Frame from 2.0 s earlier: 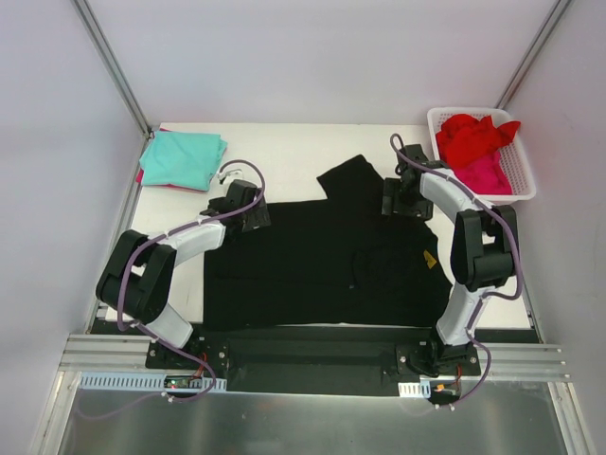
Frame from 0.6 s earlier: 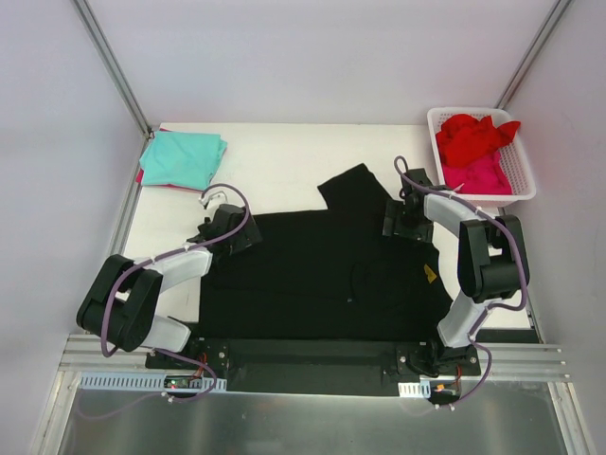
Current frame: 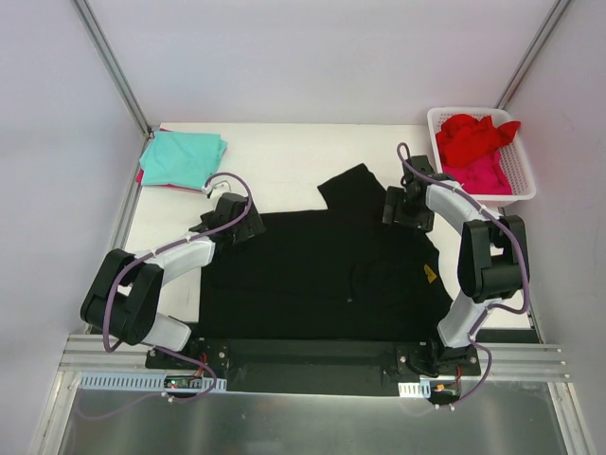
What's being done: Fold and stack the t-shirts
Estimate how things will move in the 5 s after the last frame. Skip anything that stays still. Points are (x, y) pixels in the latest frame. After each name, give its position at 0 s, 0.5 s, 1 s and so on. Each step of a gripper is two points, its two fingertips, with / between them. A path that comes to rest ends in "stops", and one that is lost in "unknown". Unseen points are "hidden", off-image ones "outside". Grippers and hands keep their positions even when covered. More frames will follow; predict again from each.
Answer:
robot's left gripper: (229, 234)/(258, 223) (229, 238)/(258, 228) (233, 229)/(261, 218) (230, 225)/(258, 213) (231, 225)/(258, 214) (228, 206)/(257, 196) (226, 201)/(256, 191) stops
robot's right gripper: (387, 227)/(414, 232) (385, 231)/(411, 236) (382, 229)/(408, 234) (381, 221)/(406, 227) (381, 219)/(406, 225) (372, 164)/(394, 169) (354, 155)/(366, 163) (359, 152)/(372, 159) (361, 157)/(375, 166) (360, 160)/(367, 168) (363, 172)/(364, 173)

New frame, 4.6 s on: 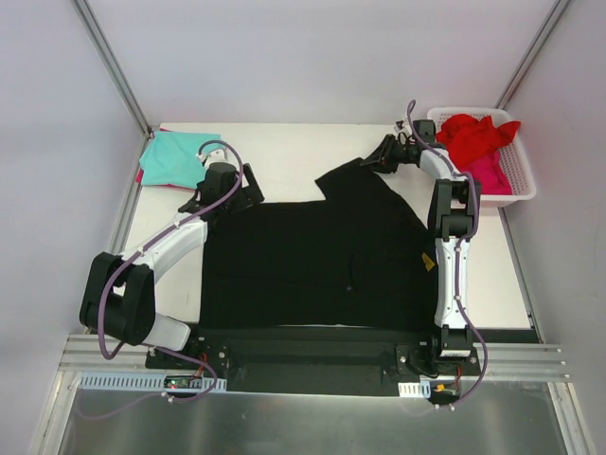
robot's right gripper: (362, 164)/(364, 167) (365, 175)/(365, 176) (366, 200)/(366, 200) (362, 226)/(364, 226) (368, 211)/(377, 213) (368, 195)/(374, 196) (365, 202)/(371, 203) (363, 208)/(369, 209) (360, 207)/(365, 209) (359, 209)/(359, 209) (366, 201)/(366, 201)

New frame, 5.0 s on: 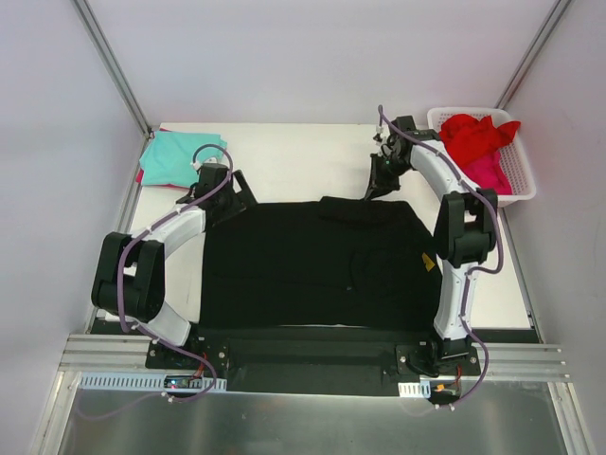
robot's left gripper: (228, 213)/(255, 200) (216, 204)/(238, 189) (211, 195)/(230, 181) (196, 198)/(217, 184) (205, 205)/(221, 194) (203, 206)/(217, 196) (208, 208)/(214, 204) (211, 207)/(213, 205) (212, 201)/(213, 200) (214, 193)/(215, 192) (214, 190)/(215, 190)
robot's right gripper: (367, 199)/(367, 199) (370, 202)/(370, 202) (371, 206)/(371, 206) (371, 208)/(371, 208) (371, 208)/(371, 208) (372, 207)/(372, 207) (372, 207)/(372, 207) (372, 207)/(372, 207) (373, 207)/(373, 207) (376, 193)/(376, 193) (378, 183)/(378, 183)

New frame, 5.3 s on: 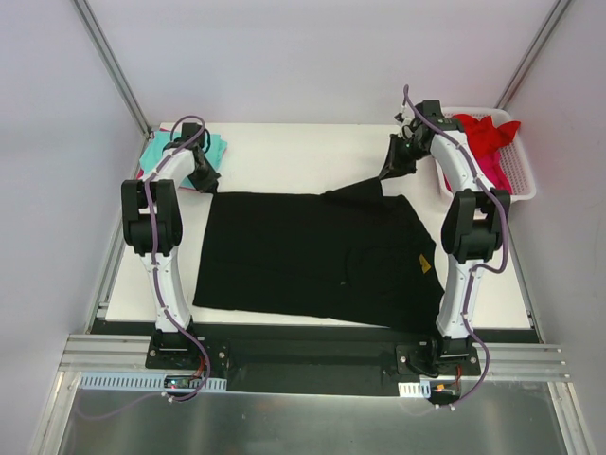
robot's left gripper: (213, 191)/(214, 191) (208, 196)/(209, 196) (207, 194)/(208, 193) (205, 183)/(206, 183) (203, 190)/(210, 186) (201, 182)/(212, 174) (207, 177)/(217, 171) (215, 183)/(224, 177) (216, 189)/(225, 183) (213, 192)/(222, 186) (213, 195)/(222, 189)
robot's right gripper: (381, 178)/(381, 178) (397, 171)/(397, 171) (409, 151)/(409, 151) (412, 141)/(412, 141) (410, 144)/(410, 144) (407, 145)/(407, 145) stops

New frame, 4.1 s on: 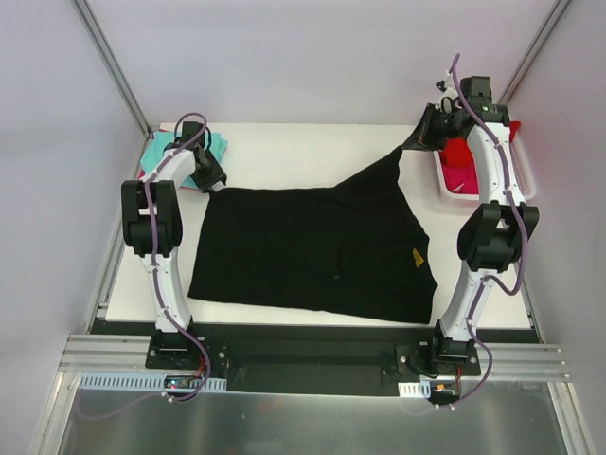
black t-shirt: (317, 246) (317, 246) (317, 246) (317, 246) (317, 246) (317, 246) (316, 250) (315, 254) (314, 259) stops
robot's left gripper: (215, 189)/(224, 183) (213, 195)/(223, 189) (212, 195)/(221, 189) (216, 194)/(218, 192) (215, 190)/(216, 189) (208, 186)/(209, 185) (205, 193)/(205, 193) (203, 202)/(203, 202) (202, 210)/(203, 210) (198, 189)/(198, 188) (200, 187)/(200, 187)
robot's right gripper: (404, 147)/(404, 147) (405, 146)/(405, 146) (405, 147)/(405, 147) (405, 147)/(405, 147) (405, 147)/(405, 147) (407, 145)/(407, 145) (406, 173)/(406, 173) (407, 186)/(407, 186) (404, 209)/(404, 209) (408, 218)/(408, 218) (404, 230)/(405, 231)

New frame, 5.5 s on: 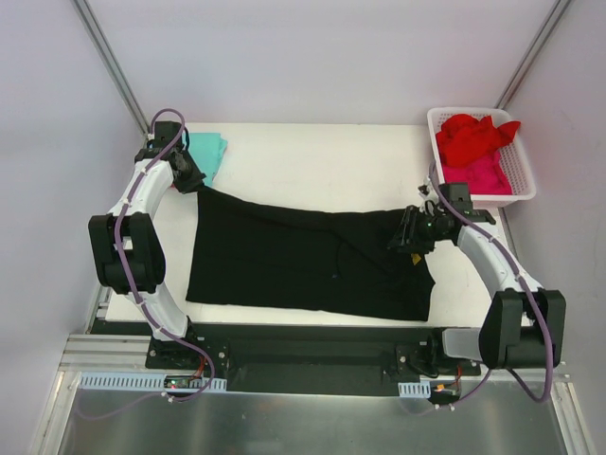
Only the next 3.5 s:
robot's right gripper: (389, 246)/(398, 249) (393, 247)/(399, 250) (394, 253)/(400, 256) (391, 258)/(396, 261) (386, 263)/(391, 266) (388, 268)/(388, 268) (397, 204)/(397, 204) (410, 192)/(410, 192)

